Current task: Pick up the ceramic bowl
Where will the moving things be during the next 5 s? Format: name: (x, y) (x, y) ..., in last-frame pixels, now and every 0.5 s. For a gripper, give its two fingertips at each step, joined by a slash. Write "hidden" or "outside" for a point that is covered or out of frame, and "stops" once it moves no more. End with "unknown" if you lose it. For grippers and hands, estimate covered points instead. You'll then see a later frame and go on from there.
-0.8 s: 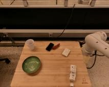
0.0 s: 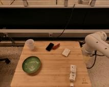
robot's right gripper: (84, 63)/(81, 51) (84, 63)/(81, 51) (84, 63)/(80, 51) (78, 63)/(74, 51) (74, 63)/(69, 51) (71, 63)/(64, 52) (67, 63)/(60, 52) (63, 63)/(55, 53) (61, 64)/(52, 55) (59, 65)/(49, 57) (57, 67)/(47, 60)

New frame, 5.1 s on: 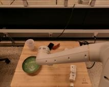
green ceramic bowl: (32, 65) (32, 65) (32, 65) (32, 65) (32, 65) (32, 65) (32, 65) (34, 65) (36, 65) (37, 64) (37, 63)
robot's right gripper: (57, 68)/(47, 60) (54, 69)/(44, 63) (51, 71)/(41, 65) (49, 72)/(39, 66) (49, 73)/(39, 67) (48, 73)/(38, 68) (48, 74)/(38, 68) (46, 73)/(40, 69) (44, 71)/(42, 70) (44, 69)/(44, 69) (45, 68)/(44, 67)

